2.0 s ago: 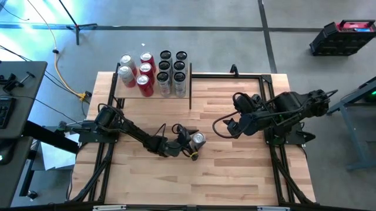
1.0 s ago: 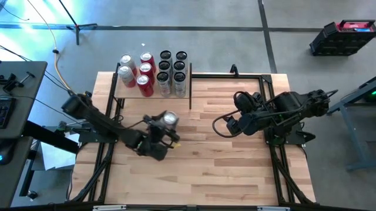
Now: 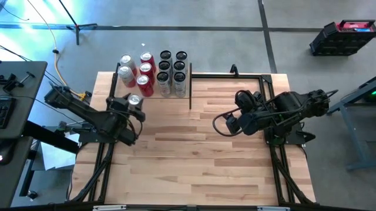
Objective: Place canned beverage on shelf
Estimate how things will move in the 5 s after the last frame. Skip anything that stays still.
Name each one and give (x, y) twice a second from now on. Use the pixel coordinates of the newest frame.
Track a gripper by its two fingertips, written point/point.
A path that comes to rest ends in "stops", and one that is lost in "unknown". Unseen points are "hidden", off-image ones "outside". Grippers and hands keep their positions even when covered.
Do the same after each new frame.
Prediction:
silver beverage can: (136, 105) (125, 96) (122, 92) (121, 89) stops
robot's left gripper: (132, 93)/(143, 98) (120, 84)/(131, 87) (115, 80)/(126, 81) (114, 80)/(125, 80) (114, 79)/(125, 79) (113, 79)/(124, 77) (116, 79)/(127, 78) (113, 78)/(126, 76) (112, 78)/(126, 76) (110, 74)/(124, 72) (115, 71)/(129, 74)
robot's right gripper: (223, 115)/(234, 103) (222, 113)/(235, 103) (222, 111)/(235, 101) (221, 110)/(234, 100) (221, 111)/(234, 100) (221, 111)/(233, 101) (221, 112)/(233, 102) (218, 115)/(231, 104) (217, 118)/(229, 107) (216, 118)/(228, 107) (217, 121)/(228, 109)

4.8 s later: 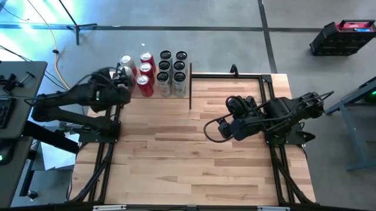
robot's left gripper: (109, 69)/(123, 67) (112, 86)/(124, 91) (111, 95)/(123, 103) (114, 91)/(126, 97) (115, 89)/(128, 94) (116, 89)/(128, 94) (113, 92)/(125, 97) (111, 90)/(124, 94) (113, 88)/(126, 91) (112, 83)/(126, 85) (112, 85)/(125, 87)
robot's right gripper: (216, 119)/(228, 108) (217, 122)/(229, 109) (218, 126)/(229, 113) stops

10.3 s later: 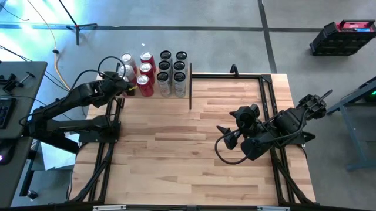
robot's left gripper: (117, 81)/(130, 83) (117, 81)/(131, 82) (115, 73)/(128, 76) (132, 72)/(141, 79) (156, 92)/(157, 105) (163, 97)/(164, 110) (151, 99)/(147, 117) (149, 110)/(145, 128) (152, 117)/(148, 133) (151, 119)/(147, 133) (149, 116)/(147, 130)
robot's right gripper: (218, 126)/(229, 114) (218, 126)/(229, 113) (216, 123)/(228, 109) (230, 115)/(239, 100) (228, 111)/(232, 99) (210, 116)/(210, 116) (228, 99)/(228, 99) (225, 114)/(225, 114) (234, 109)/(234, 109) (237, 110)/(237, 109) (239, 109)/(239, 108)

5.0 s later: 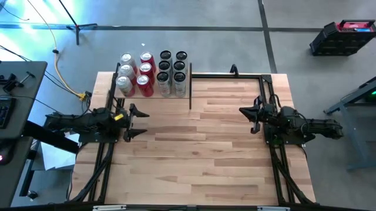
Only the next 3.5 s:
robot's right gripper: (239, 109)/(239, 108) (235, 115)/(235, 115) stops

